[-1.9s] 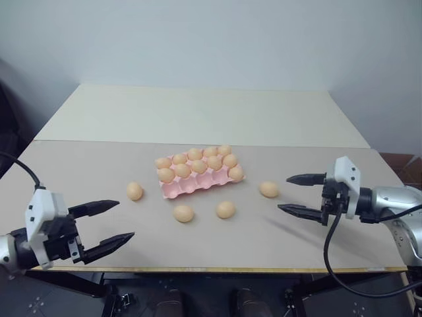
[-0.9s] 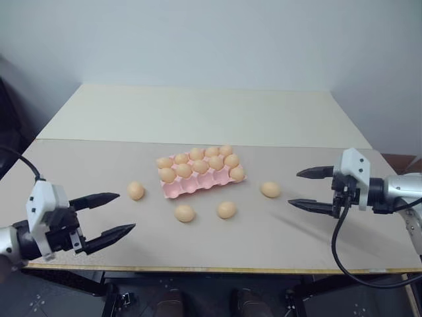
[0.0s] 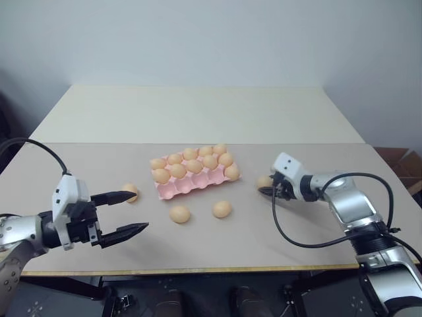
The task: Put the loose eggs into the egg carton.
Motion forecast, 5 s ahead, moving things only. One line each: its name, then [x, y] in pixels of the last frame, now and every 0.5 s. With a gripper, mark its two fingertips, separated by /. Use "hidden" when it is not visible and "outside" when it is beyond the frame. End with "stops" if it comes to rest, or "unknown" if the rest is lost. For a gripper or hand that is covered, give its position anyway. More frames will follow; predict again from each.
brown egg: [265, 184] [214, 171] [211, 174] [213, 173] [212, 173] [212, 173] [211, 173] [210, 174] hidden [214, 175] [210, 175]
brown egg: [222, 209] [218, 209] [217, 209] [218, 209] [218, 209] [218, 209] [206, 194] [195, 179] stops
left gripper: [137, 194]/[149, 223] [127, 190]/[140, 219] [125, 190]/[139, 219] [122, 188]/[134, 216] [120, 190]/[130, 219] [123, 190]/[133, 220] [119, 182]/[133, 209] [115, 173]/[133, 199] [113, 172]/[133, 195] [104, 172]/[122, 198] [106, 184]/[121, 213]
right gripper: [268, 176]/[258, 190] [216, 163]/[207, 178] [224, 163]/[214, 182] [270, 174]/[260, 199] [287, 191]/[284, 221] [228, 190]/[228, 221] [210, 180]/[208, 204] [193, 170]/[189, 186] [191, 162]/[183, 184] [239, 156]/[231, 181] [295, 196]/[294, 227]

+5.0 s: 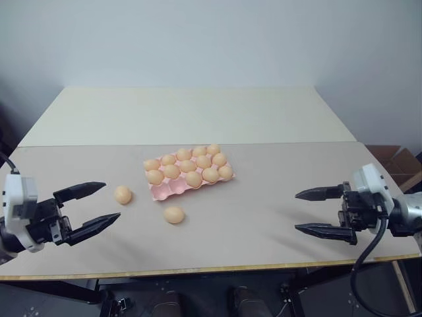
brown egg: [174, 215] [177, 214] [178, 214] [179, 208] [181, 190] [179, 183] stops
left gripper: [106, 184]/[121, 213] [151, 189]/[159, 220] [178, 200]/[180, 226] [187, 199]/[188, 216] [186, 176]/[192, 193] [167, 154]/[179, 177] [95, 187]/[118, 209] [82, 193]/[108, 212] [99, 184]/[123, 200] [117, 183]/[139, 192] [121, 181]/[141, 188]
right gripper: [295, 196]/[294, 227] [285, 191]/[286, 223] [284, 189]/[284, 223] [285, 188]/[283, 222] [285, 188]/[283, 221] [284, 187]/[281, 220] [282, 179]/[278, 209] [282, 174]/[278, 204] [282, 171]/[277, 202] [284, 167]/[279, 200] [285, 166]/[281, 200]

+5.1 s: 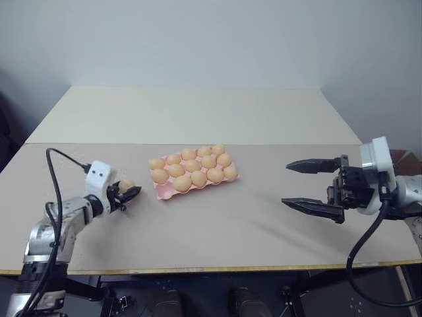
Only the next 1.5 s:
brown egg: [127, 188] [164, 183] [162, 188] [162, 189]
left gripper: [121, 181]/[141, 187] [165, 173]/[179, 187] [148, 159]/[163, 179] [108, 176]/[126, 202]

